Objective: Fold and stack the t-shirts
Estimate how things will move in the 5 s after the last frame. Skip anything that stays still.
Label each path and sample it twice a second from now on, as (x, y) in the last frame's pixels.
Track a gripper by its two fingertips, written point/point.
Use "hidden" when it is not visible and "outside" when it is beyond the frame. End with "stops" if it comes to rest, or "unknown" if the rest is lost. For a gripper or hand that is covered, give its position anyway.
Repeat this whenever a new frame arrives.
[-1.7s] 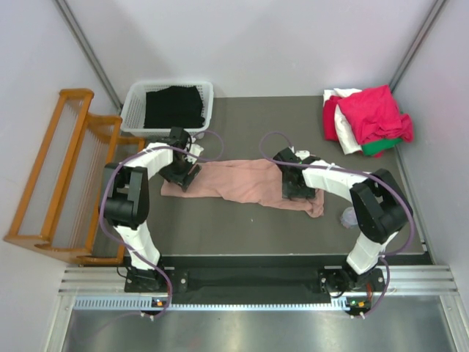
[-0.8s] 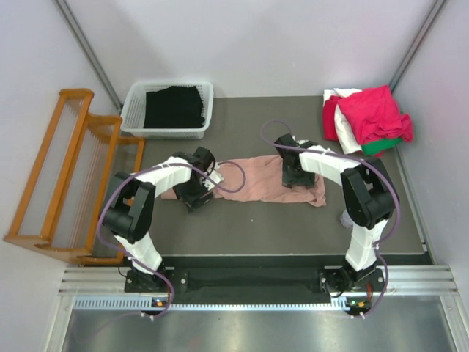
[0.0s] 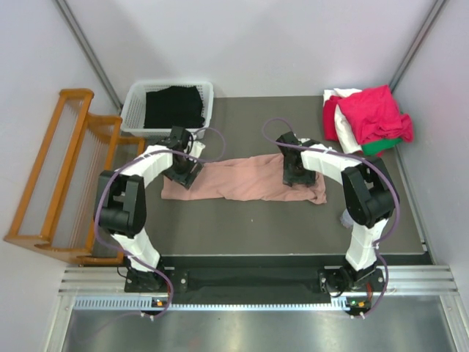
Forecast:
pink t-shirt: (246, 179) (247, 178) (247, 172) (248, 167) (251, 170) (251, 179) (253, 188) stops
robot's left gripper: (173, 179)/(188, 188) (173, 184)/(187, 192) (175, 183)/(185, 189) (181, 186)/(189, 193) (196, 200)/(201, 210) (216, 219)/(219, 229) (240, 234)/(241, 243) (260, 212)/(263, 222) (178, 182)/(186, 186) (162, 187)/(170, 188) (163, 187)/(172, 188)
robot's right gripper: (293, 185)/(308, 185) (292, 184)/(308, 184) (284, 172)/(300, 172) (287, 159)/(302, 161) (288, 156)/(303, 158) (283, 147)/(299, 149) (276, 140)/(290, 142) (274, 140)/(288, 141) (264, 139)/(283, 137) (239, 241)/(253, 226) (232, 255)/(244, 237)

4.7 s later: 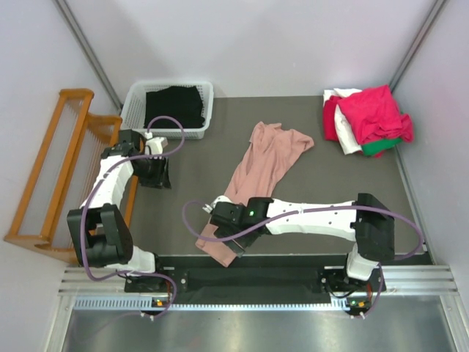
robot's left gripper: (163, 187)/(171, 188) (160, 187)/(168, 187) (149, 189)/(157, 188) (148, 189)/(156, 188) (145, 187)/(153, 186) (147, 188)/(155, 188) (148, 189)/(156, 188) (148, 191)/(156, 190) stops
robot's right gripper: (239, 248)/(252, 232) (222, 255)/(233, 237) (209, 259)/(219, 240) (215, 265)/(223, 247) (213, 265)/(221, 248) (214, 257)/(220, 245) (214, 256)/(220, 245) (215, 253)/(221, 244) (215, 254)/(221, 243) (217, 251)/(218, 250) (219, 249)/(219, 249)

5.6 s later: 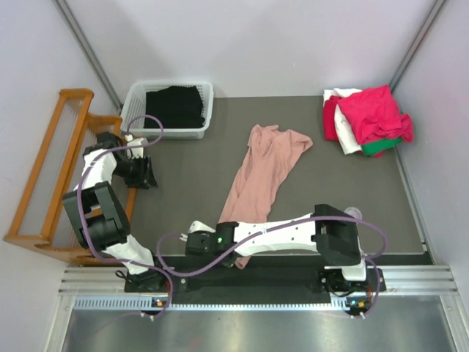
pink t-shirt: (261, 191) (262, 191) (264, 181) (265, 178) stops
robot's left gripper: (149, 187)/(158, 187) (149, 187)/(157, 186) (149, 186)/(157, 186) (149, 189)/(157, 189) (149, 190)/(157, 190) (149, 191)/(157, 191) (150, 191)/(158, 191) (151, 191)/(160, 191) (162, 185)/(171, 187) (196, 188)/(204, 192) (217, 198)/(224, 203)
robot's right gripper: (232, 254)/(232, 253) (233, 252)/(233, 252) (252, 195)/(253, 195) (263, 183)/(263, 182) (258, 185)/(272, 177) (262, 155)/(280, 147) (253, 194)/(270, 185) (261, 189)/(279, 183) (272, 185)/(289, 180) (270, 204)/(289, 198) (262, 234)/(278, 224)

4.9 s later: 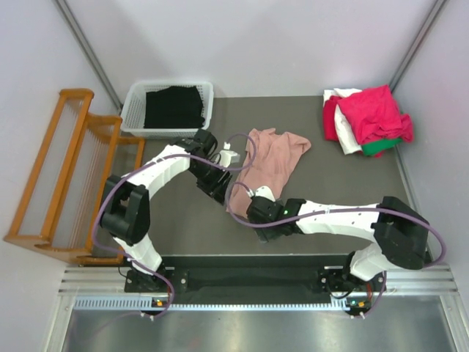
robot's left gripper: (216, 198)/(224, 204) (225, 208)/(232, 213) (229, 210)/(236, 215) (228, 211)/(234, 216) (225, 211)/(230, 216) (224, 207)/(232, 213) (225, 207)/(231, 212) (228, 209)/(231, 211) (230, 211)/(230, 211) (225, 207)/(225, 207) (224, 210)/(224, 210)
robot's right gripper: (263, 235)/(280, 226) (258, 230)/(274, 222) (261, 223)/(275, 216) (263, 222)/(273, 217) (265, 221)/(271, 218) (264, 222)/(270, 219) (263, 222)/(269, 220) (263, 222)/(268, 220) (263, 222)/(266, 220) (265, 221)/(265, 221) (268, 227)/(269, 226)

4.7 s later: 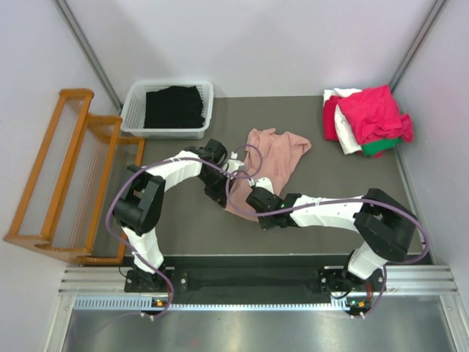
pink t-shirt: (265, 176) (263, 185) (263, 190) (265, 185) (266, 183) (266, 182) (266, 181) stops
robot's left gripper: (224, 207)/(224, 207) (222, 213)/(222, 213) (223, 206)/(223, 206) (237, 180)/(237, 180) (238, 171)/(238, 171) (241, 167)/(241, 167) (241, 165)/(241, 165) (230, 154)/(241, 160) (190, 128)/(210, 133) (168, 136)/(190, 140) (170, 145)/(191, 149)
robot's right gripper: (265, 221)/(266, 221) (268, 229)/(269, 229) (272, 226)/(273, 226) (283, 198)/(283, 198) (283, 190)/(283, 190) (286, 182)/(286, 182) (285, 179)/(285, 179) (283, 175)/(297, 173) (278, 164)/(298, 161) (276, 168)/(295, 166) (280, 157)/(299, 155)

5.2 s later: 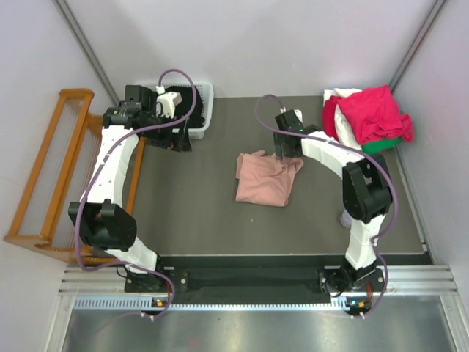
pink t-shirt: (266, 178) (266, 178) (266, 178) (266, 178) (266, 178) (265, 177) (260, 178) (252, 184) (258, 168) (309, 122) (358, 107)
robot's left gripper: (171, 145)/(191, 149) (172, 146)/(192, 150) (172, 148)/(192, 152) (172, 148)/(192, 152) (172, 146)/(192, 151) (174, 146)/(193, 151) (173, 146)/(193, 151) (173, 146)/(193, 151) (174, 154)/(193, 157) (171, 163)/(191, 166) (174, 167)/(193, 170)
robot's right gripper: (284, 156)/(303, 154) (283, 161)/(306, 160) (277, 158)/(300, 157) (283, 165)/(307, 163) (284, 169)/(307, 167) (278, 168)/(301, 165) (272, 164)/(287, 164) (275, 165)/(276, 165) (259, 140)/(259, 139) (326, 97)/(326, 98) (381, 87)/(381, 88)

